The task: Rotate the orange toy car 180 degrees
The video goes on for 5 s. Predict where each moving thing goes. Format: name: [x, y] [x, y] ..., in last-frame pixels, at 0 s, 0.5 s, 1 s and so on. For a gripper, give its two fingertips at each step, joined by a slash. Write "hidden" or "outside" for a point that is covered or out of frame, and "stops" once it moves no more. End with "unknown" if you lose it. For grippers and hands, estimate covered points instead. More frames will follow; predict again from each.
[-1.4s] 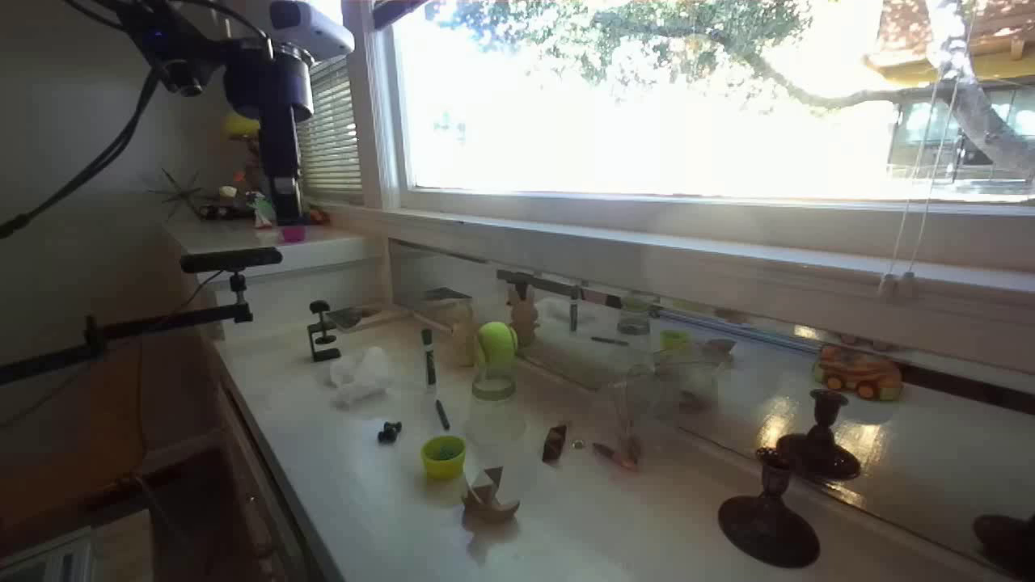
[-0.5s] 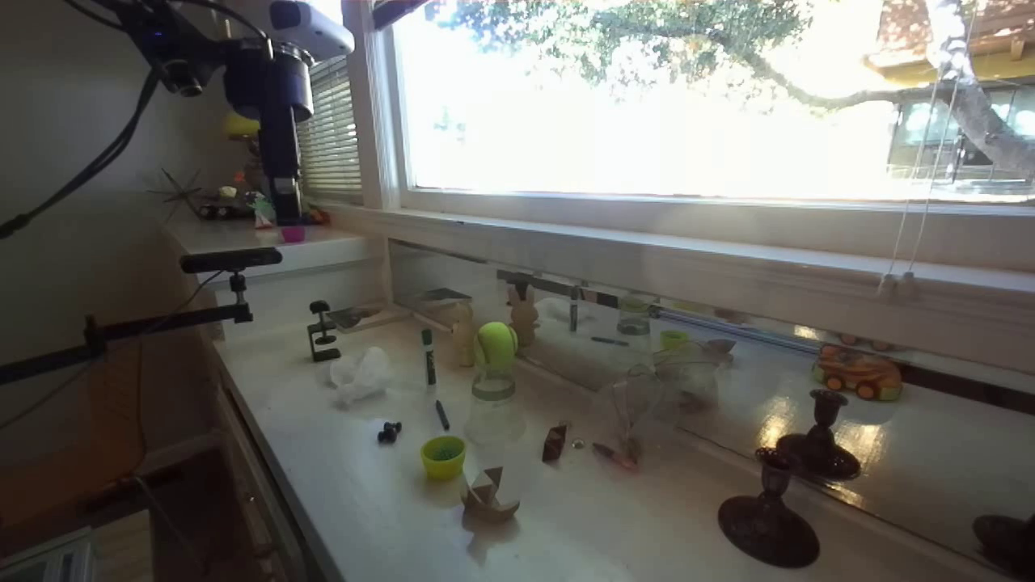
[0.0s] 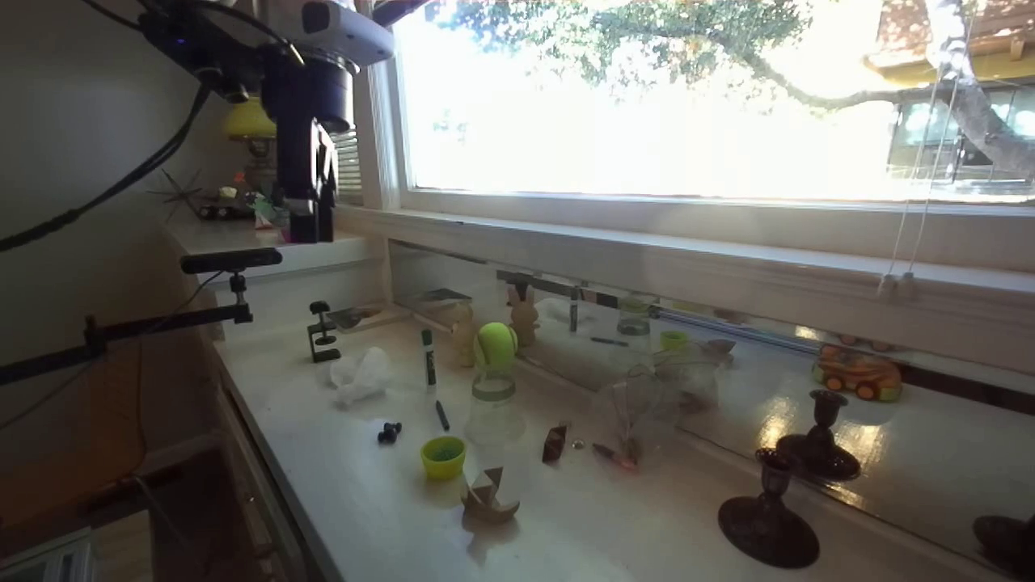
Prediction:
gripper: [306, 242]/[325, 242] [341, 284]/[371, 272] [354, 317]/[400, 298] [421, 378]/[482, 341] [438, 405]/[504, 366] [530, 489]/[602, 428] [529, 534]/[596, 470] outside/[589, 514] outside/[581, 550] outside/[591, 579] outside

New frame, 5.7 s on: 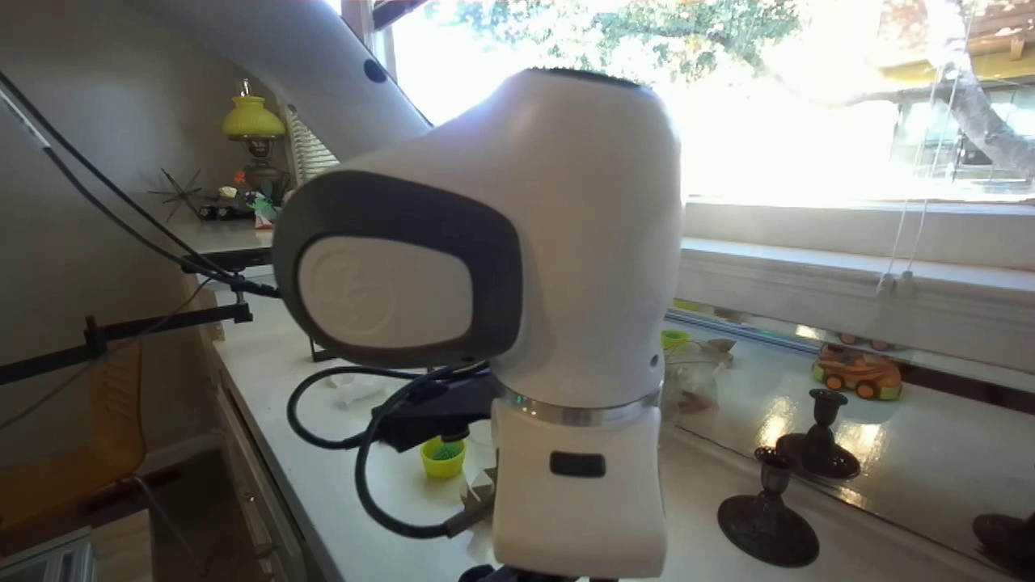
orange toy car: hidden hidden hidden hidden hidden hidden [585, 569] [558, 565] hidden hidden hidden
gripper: outside outside outside outside outside outside outside/[555, 562] outside/[515, 556] outside/[488, 568] outside outside

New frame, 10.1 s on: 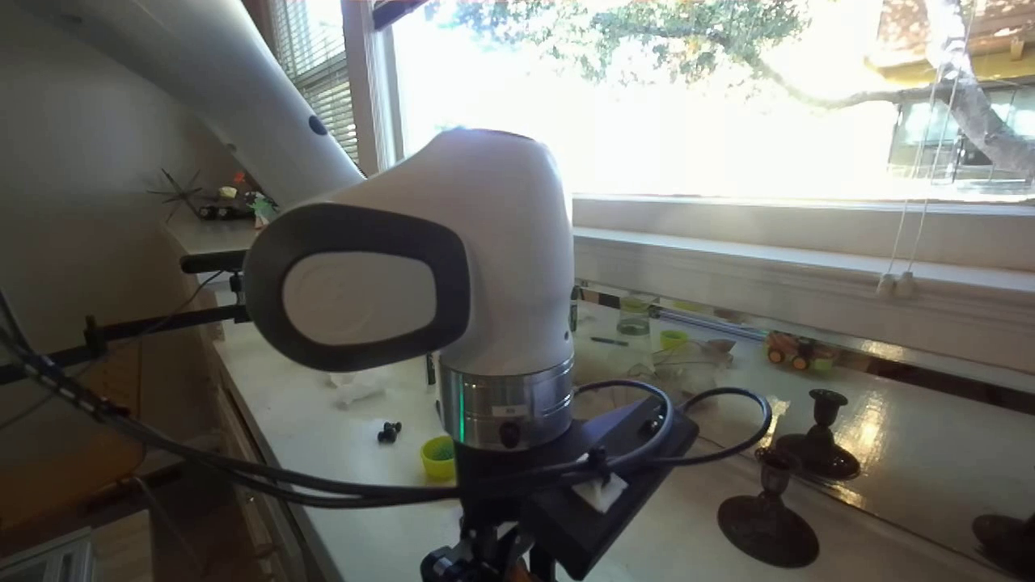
gripper: outside outside outside outside outside outside [500, 515]/[367, 564] [495, 512]/[362, 555] [499, 441]/[385, 441] [509, 404]/[410, 388] [506, 397]/[416, 375]

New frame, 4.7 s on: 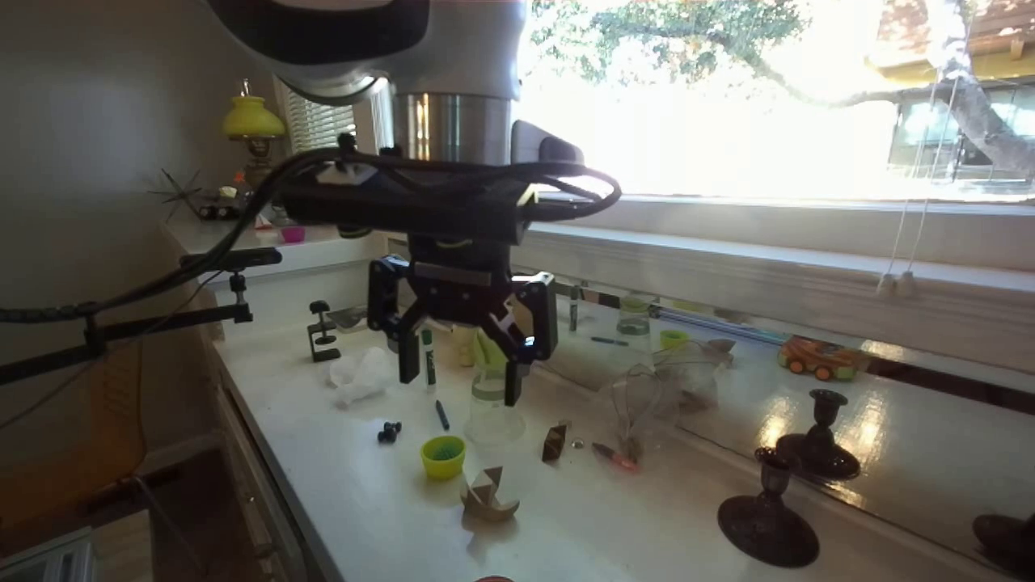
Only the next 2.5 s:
gripper: [509, 402]/[414, 383] [506, 393]/[418, 371] [505, 387]/[422, 363] [501, 393]/[426, 364] [490, 396]/[431, 361] [486, 390]/[429, 357]

